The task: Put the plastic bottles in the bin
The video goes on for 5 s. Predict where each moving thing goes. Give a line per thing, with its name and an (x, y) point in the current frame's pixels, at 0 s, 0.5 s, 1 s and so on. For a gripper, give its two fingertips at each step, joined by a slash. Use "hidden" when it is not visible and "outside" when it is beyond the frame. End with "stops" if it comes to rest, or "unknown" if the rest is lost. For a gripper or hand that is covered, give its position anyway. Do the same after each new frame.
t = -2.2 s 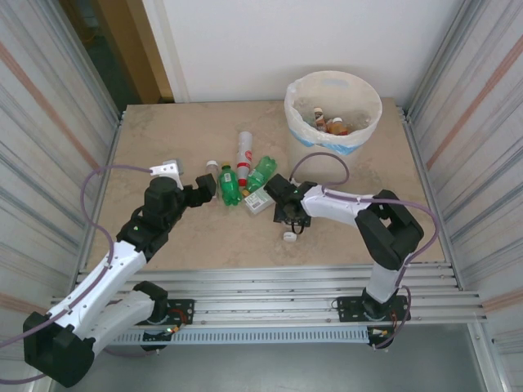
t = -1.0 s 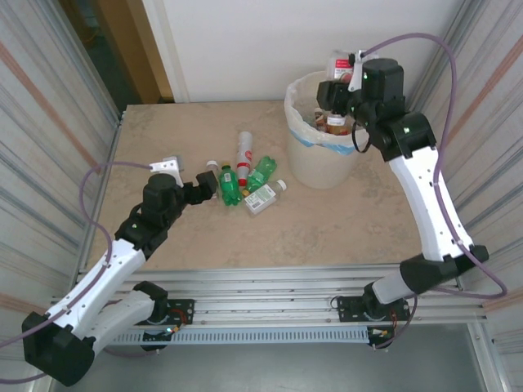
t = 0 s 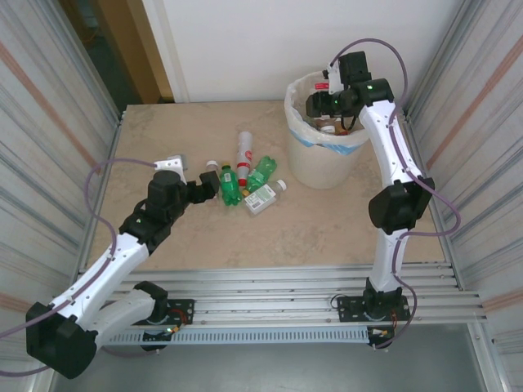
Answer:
clear bottle with red label and white cap: (324, 104) (324, 116) (324, 121) (324, 121) (324, 121) (324, 121) (324, 121) (324, 121) (324, 121) (324, 121) hidden
clear bottle with purple grape label: (213, 180) (213, 180) (213, 180) (213, 180) (213, 180) (213, 180) (213, 180) (213, 180) (212, 180) (211, 174) (225, 159)
robot's left gripper: (186, 179)/(213, 174) (186, 179)/(213, 174) (186, 179)/(213, 174) (186, 179)/(213, 174) (185, 179)/(213, 174) (188, 175)/(216, 172) (198, 189)/(221, 189) (204, 190)/(221, 190) (206, 190)/(216, 190) (201, 184)/(211, 184) (221, 163)/(228, 163)
robot's right gripper: (311, 109)/(332, 108) (310, 106)/(334, 105) (319, 99)/(330, 98) (319, 106)/(327, 106) (311, 102)/(329, 101) (301, 99)/(334, 93) (318, 119)/(353, 116) (318, 121)/(353, 119) (316, 121)/(351, 119) (313, 129)/(346, 128) (287, 141)/(308, 141)

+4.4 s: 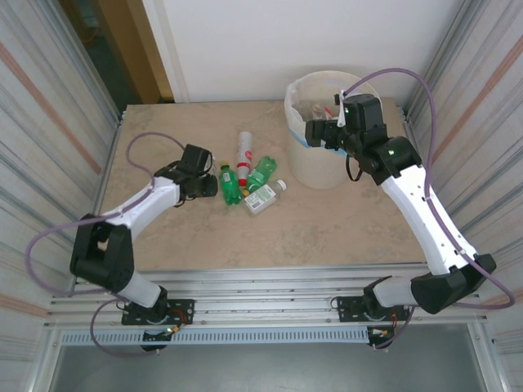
clear bottle with purple grape label: (208, 176) (222, 162) (236, 148) (246, 137) (251, 131) (317, 91) (341, 78) (339, 87) (334, 98) (333, 105) (337, 114)
robot's left gripper: (202, 187)/(212, 187) (216, 165)/(224, 165) (233, 153)/(236, 155) (241, 153)/(242, 156) (239, 152)/(244, 158) (218, 154)/(232, 163) (208, 160)/(228, 164) (201, 161)/(223, 164) (201, 163)/(224, 165) stops
robot's right gripper: (314, 127)/(348, 125) (294, 141)/(318, 143) (257, 148)/(267, 143) (244, 146)/(248, 141) (247, 140)/(250, 137) (318, 97)/(325, 97) (343, 80)/(352, 81) (338, 91)/(347, 92) (332, 103)/(340, 105) (326, 108)/(334, 109) (327, 108)/(342, 110)

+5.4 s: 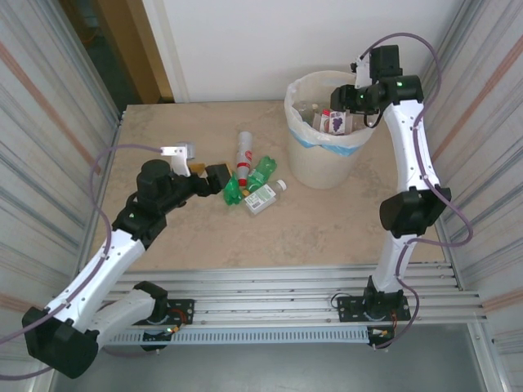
green bottle with yellow cap: (230, 185) (230, 185) (230, 185) (227, 185) (225, 185) (221, 187) (223, 174) (237, 159) (243, 153) (246, 151) (296, 118)
robot's left gripper: (206, 165)/(229, 166) (206, 173)/(231, 170) (213, 180)/(237, 177) (217, 186)/(236, 184) (217, 189)/(233, 187) (214, 190)/(228, 189) (213, 183)/(227, 182) (231, 167)/(243, 172) (239, 161)/(251, 168) (240, 161)/(255, 171) (229, 156)/(250, 173)
robot's right gripper: (335, 103)/(351, 105) (333, 105)/(351, 105) (335, 115)/(368, 115) (336, 117)/(369, 118) (333, 115)/(367, 117) (332, 117)/(365, 118) (325, 123)/(356, 126) (276, 136)/(299, 135) (239, 155)/(258, 151) (236, 153)/(247, 151) (270, 119)/(285, 118)

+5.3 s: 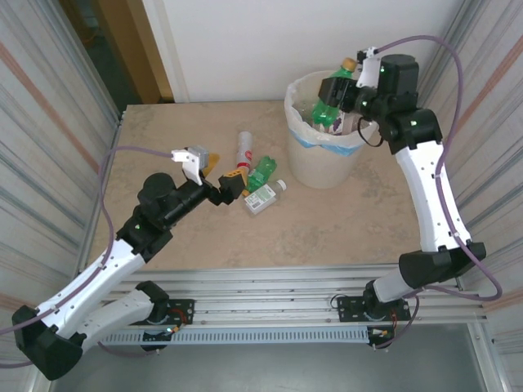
green bottle with yellow cap: (333, 93) (335, 96) (332, 111) (332, 114) stops
slim translucent bottle with red cap: (244, 158) (244, 158) (244, 158) (244, 158) (244, 158) (244, 158) (244, 158) (244, 158) (243, 158) (239, 158) (232, 159)
robot's left gripper: (219, 157)/(244, 170) (212, 161)/(239, 171) (211, 162)/(238, 171) (212, 164)/(239, 172) (211, 165)/(238, 172) (210, 161)/(238, 164) (216, 152)/(240, 151) (230, 147)/(251, 146) (232, 153)/(250, 152) (230, 159)/(248, 159) (227, 160)/(238, 160)
robot's right gripper: (322, 86)/(339, 89) (325, 89)/(341, 92) (318, 101)/(341, 103) (323, 98)/(344, 98) (326, 109)/(342, 110) (325, 96)/(349, 97) (330, 103)/(362, 105) (343, 124)/(376, 129) (341, 134)/(373, 139) stops

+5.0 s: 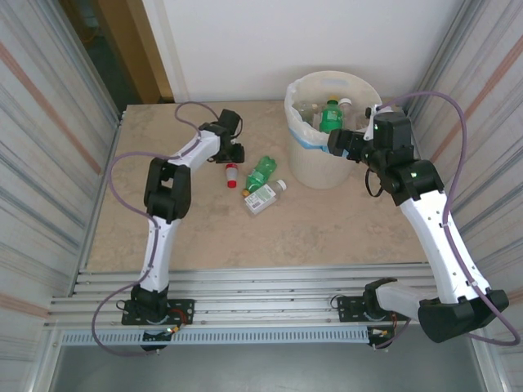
slim translucent bottle with red cap: (232, 159) (223, 159) (231, 154) (238, 155) (239, 155) (246, 152) (293, 116) (324, 84) (323, 81) (321, 86) (313, 99)
robot's left gripper: (227, 160)/(238, 160) (219, 159)/(230, 158) (231, 154)/(239, 151) (240, 154)/(246, 151) (241, 159)/(247, 155) (234, 157)/(247, 151) (203, 154)/(221, 155) (198, 158)/(219, 157) stops
robot's right gripper: (337, 136)/(369, 140) (323, 142)/(354, 145) (261, 171)/(284, 166) (236, 176)/(253, 171) (234, 177)/(243, 174) (236, 173)/(243, 170) (279, 136)/(287, 135) (320, 102)/(328, 103) (314, 101)/(321, 103) (309, 103)/(320, 106) (308, 103)/(322, 108)

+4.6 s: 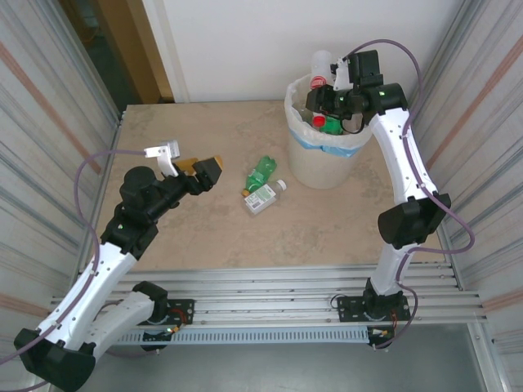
slim translucent bottle with red cap: (320, 87) (311, 102) (305, 101) (304, 107) (311, 107) (315, 109) (316, 109) (317, 105) stops
robot's left gripper: (198, 160)/(219, 159) (197, 159)/(218, 159) (196, 159)/(217, 159) (198, 161)/(219, 160) (202, 161)/(223, 160) (202, 161)/(223, 160) (203, 161)/(224, 160) (204, 161)/(224, 160) (203, 164)/(224, 163) (201, 170)/(225, 168) (192, 169)/(217, 165)
robot's right gripper: (309, 103)/(321, 107) (308, 105)/(323, 109) (297, 102)/(321, 103) (292, 84)/(318, 83) (306, 80)/(330, 80) (322, 79)/(337, 80) (326, 80)/(339, 84) (322, 78)/(344, 86) (324, 71)/(353, 80) (312, 93)/(344, 97) (278, 143)/(311, 139)

